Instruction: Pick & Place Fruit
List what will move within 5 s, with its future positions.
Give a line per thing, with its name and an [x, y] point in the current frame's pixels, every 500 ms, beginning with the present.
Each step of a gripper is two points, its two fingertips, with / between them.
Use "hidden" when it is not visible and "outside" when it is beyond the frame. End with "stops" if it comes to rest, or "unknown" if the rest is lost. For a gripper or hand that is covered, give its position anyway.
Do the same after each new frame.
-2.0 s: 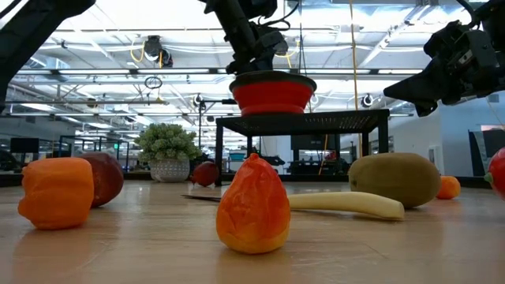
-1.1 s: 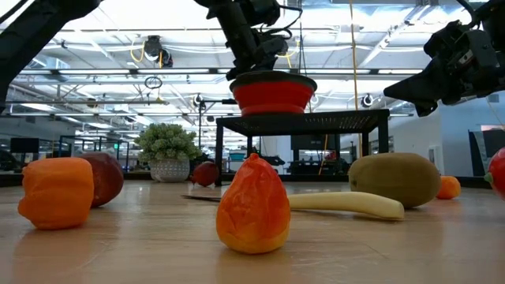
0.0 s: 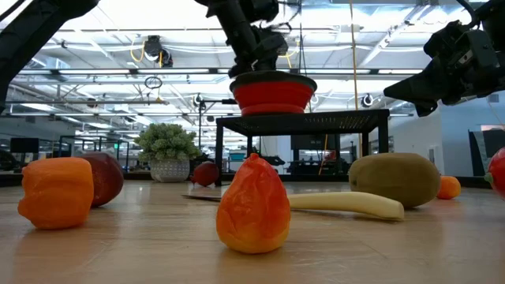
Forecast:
robot's left gripper: [263, 96]/[275, 90] [254, 41]/[265, 28] [246, 4]/outside outside outside outside [90, 77]/[93, 77] [82, 108]/[93, 108] [71, 116]/[125, 114] [54, 168]/[120, 166] [56, 203]/[125, 196]

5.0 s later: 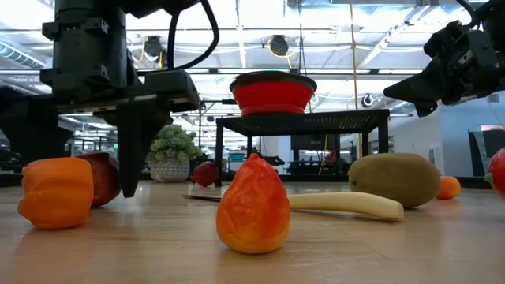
robot's left gripper: [56, 203]/[125, 196] [69, 202]/[114, 197] [64, 167]/[101, 163] [163, 48]/[181, 28] outside outside outside outside outside outside [243, 13]/[252, 0]

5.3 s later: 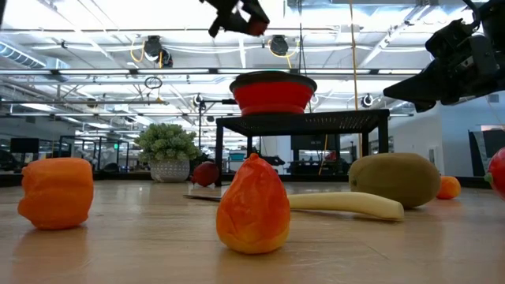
dark red apple: [256, 25] [264, 65] hidden hidden hidden hidden hidden hidden hidden hidden hidden
robot's left gripper: [258, 32]/[267, 22] [266, 74]/[275, 69] [257, 86]/[266, 83] [260, 97]/[268, 94] [256, 102]/[267, 99] [251, 68]/[263, 62] [248, 40]/[257, 32] [262, 26]/[264, 24] [269, 6]/[269, 5] [230, 1]/[230, 1] [185, 4]/[185, 3]
robot's right gripper: [384, 94]/[384, 94] [384, 94]/[384, 94] [384, 94]/[384, 94] [384, 94]/[384, 94] [384, 94]/[384, 94] [384, 94]/[384, 94] [384, 94]/[384, 94] [383, 90]/[383, 90] [393, 74]/[393, 74] [383, 45]/[383, 45] outside

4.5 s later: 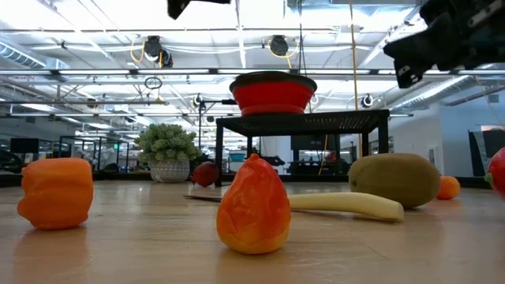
robot's left gripper: [230, 1]/[230, 1] [185, 4]/[185, 3] [152, 10]/[152, 9] [136, 34]/[136, 33] [122, 32]/[122, 32] [115, 41]/[114, 39] stops
robot's right gripper: [383, 45]/[383, 45] outside outside outside outside outside outside outside outside outside outside

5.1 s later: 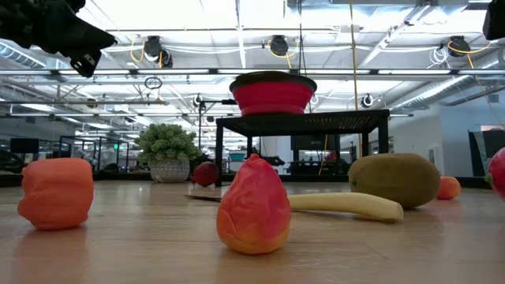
red and yellow mango: [499, 173] [499, 173] [499, 173] [499, 172] [500, 171] [500, 171] [500, 171] [495, 138] [477, 49] hidden hidden
robot's right gripper: outside outside outside outside outside outside outside outside outside/[446, 44] outside outside

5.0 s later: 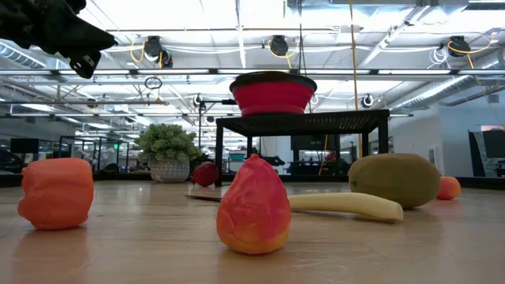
red and yellow mango: hidden hidden [332, 3] [331, 4] hidden hidden hidden hidden [298, 23] [288, 42] [278, 60]
robot's left gripper: [115, 42]/[114, 40] [115, 42]/[114, 40] [115, 42]/[114, 40] [115, 42]/[114, 40] [115, 43]/[113, 41] [114, 47]/[112, 45] [114, 47]/[112, 45] [119, 51]/[118, 49] [120, 51]/[118, 49] [122, 53]/[121, 51] [122, 54]/[121, 52]
robot's right gripper: outside outside outside outside outside outside outside outside [289, 11]/[299, 26] [278, 33]/[289, 44] [265, 62]/[276, 71]

